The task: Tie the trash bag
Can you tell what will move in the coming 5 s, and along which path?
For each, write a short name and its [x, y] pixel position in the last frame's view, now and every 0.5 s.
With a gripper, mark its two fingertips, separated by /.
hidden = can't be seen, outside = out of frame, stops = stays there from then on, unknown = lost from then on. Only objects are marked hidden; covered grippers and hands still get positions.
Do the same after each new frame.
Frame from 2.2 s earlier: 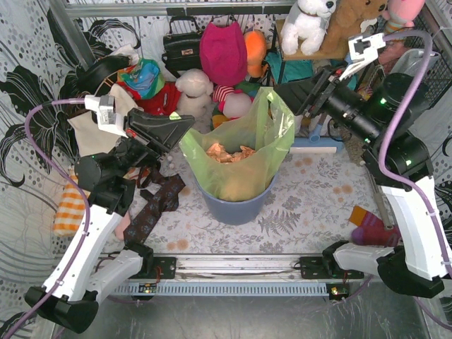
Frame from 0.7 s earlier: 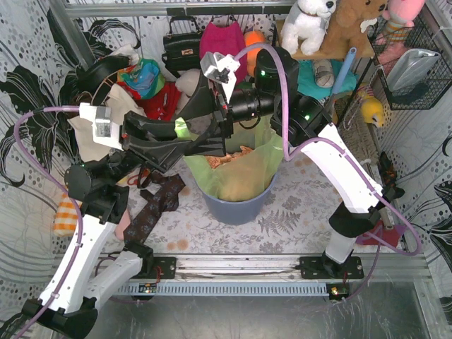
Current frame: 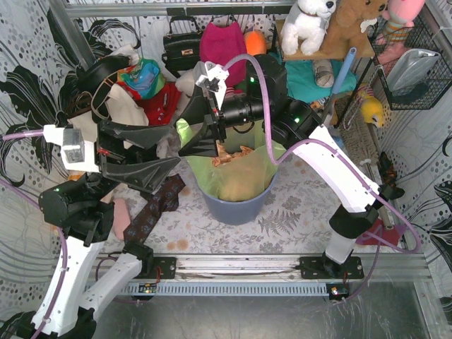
robot's left gripper: [170, 125]/[179, 156] [172, 124]/[183, 151] [192, 119]/[199, 142] [217, 135]/[215, 148] [217, 147]/[217, 149] [222, 155]/[222, 158] [222, 157]/[222, 158] [223, 157]/[223, 158] [223, 157]/[223, 159] [205, 135]/[211, 156] [193, 95]/[202, 120]
robot's right gripper: [179, 151]/[175, 127] [179, 134]/[179, 133] [178, 132]/[178, 132] [178, 131]/[178, 131] [178, 128]/[178, 128] [181, 125]/[181, 125] [185, 123]/[189, 106] [236, 96]/[261, 77] [256, 102]/[263, 98] [261, 92]/[261, 92] [256, 87]/[256, 87]

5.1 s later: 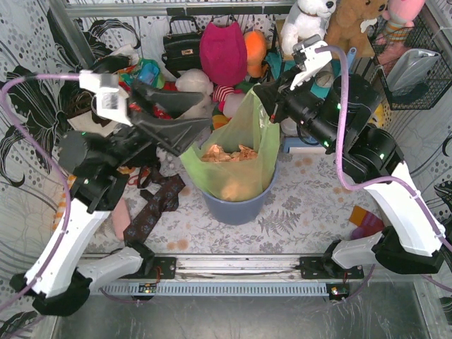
robot's left gripper: [202, 94]/[210, 118] [247, 107]/[263, 129] [256, 109]/[277, 134] [243, 102]/[267, 131] [251, 94]/[277, 122] [258, 91]/[281, 115] [270, 103]/[270, 103] [270, 103]/[270, 103] [270, 104]/[270, 104] [268, 105]/[269, 107] [242, 99]/[266, 124]
robot's right gripper: [256, 87]/[256, 87] [259, 87]/[259, 87] [259, 87]/[259, 87] [258, 89]/[258, 89] [255, 92]/[255, 92] [253, 94]/[253, 94] [257, 98]/[267, 92] [252, 100]/[257, 97] [263, 104]/[268, 101] [255, 105]/[255, 105] [254, 97]/[254, 97]

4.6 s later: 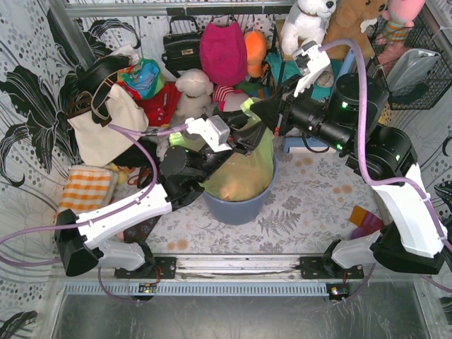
robot's left gripper: [262, 103]/[272, 114] [236, 97]/[262, 124] [249, 92]/[276, 120] [262, 98]/[272, 109] [261, 115]/[275, 133] [239, 99]/[259, 127] [248, 108]/[265, 138] [250, 110]/[261, 131] [253, 115]/[259, 126] [253, 115]/[260, 128] [256, 120]/[257, 121]
robot's right gripper: [252, 106]/[252, 106] [254, 97]/[254, 97] [253, 100]/[253, 100] [254, 101]/[254, 101] [253, 98]/[253, 98] [254, 107]/[254, 107] [250, 114]/[250, 114] [248, 118]/[248, 118] [250, 118]/[250, 118] [250, 118]/[250, 118] [252, 117]/[254, 115]

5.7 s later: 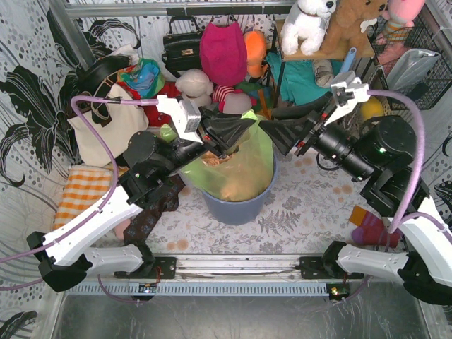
robot's left gripper: [253, 115]/[254, 117] [251, 109]/[254, 115] [245, 101]/[259, 123] [249, 102]/[260, 120] [256, 113]/[256, 113] [246, 100]/[257, 113] [246, 99]/[259, 115] [238, 88]/[257, 109] [247, 94]/[259, 106] [249, 97]/[254, 103] [248, 99]/[248, 99]
robot's right gripper: [261, 121]/[271, 111] [260, 119]/[260, 119] [256, 119]/[256, 119] [249, 121]/[249, 121] [251, 120]/[251, 120] [257, 122]/[257, 122] [253, 119]/[253, 119] [252, 117]/[252, 117] stops

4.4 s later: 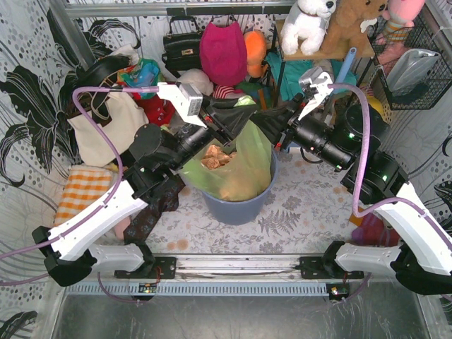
green trash bag: [225, 155] [225, 155] [225, 155] [222, 163] [221, 165] [221, 167] [221, 168] [221, 168] [221, 167] [225, 163] [229, 159]
robot's left gripper: [250, 97]/[255, 103] [248, 98]/[249, 100] [250, 101]/[250, 101] [261, 125]/[261, 125] [258, 149]/[258, 149] [254, 163]/[254, 163] [254, 167]/[254, 167] [255, 168]/[255, 168] [257, 168]/[257, 168] [247, 146]/[247, 146] [230, 120]/[230, 120]
robot's right gripper: [251, 115]/[251, 115] [251, 115]/[251, 115] [258, 110]/[260, 108] [260, 82]/[263, 79] [207, 105]/[214, 93] [182, 137]/[186, 114] [174, 140]/[172, 115] [167, 142]/[164, 121] [160, 136]/[160, 136] [169, 116]/[169, 116] [187, 96]/[187, 96]

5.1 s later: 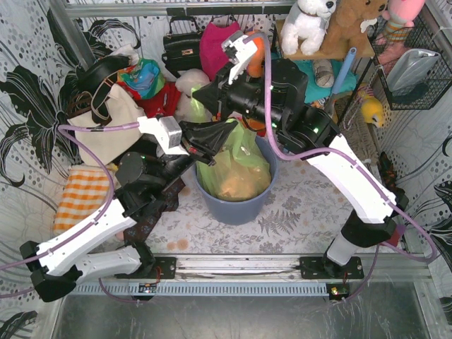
green trash bag: [230, 157] [233, 159] [234, 154] [234, 149] [234, 149] [234, 151] [235, 154] stops
robot's left gripper: [234, 118]/[234, 118] [249, 125]/[249, 125] [233, 118]/[233, 118] [252, 101]/[252, 101] [272, 116]/[272, 116] [276, 123]/[276, 123] [256, 120]/[256, 120] [235, 107]/[235, 107] [223, 106]/[223, 106] [220, 104]/[220, 104] [219, 103]/[219, 103]
robot's right gripper: [194, 93]/[194, 93] [224, 94]/[224, 94] [228, 82]/[228, 82] [220, 73]/[220, 73] [211, 50]/[211, 50] [199, 60]/[199, 60] [209, 91]/[209, 91] [230, 93]/[230, 93] [236, 100]/[236, 100] [233, 86]/[233, 86] [230, 99]/[230, 99]

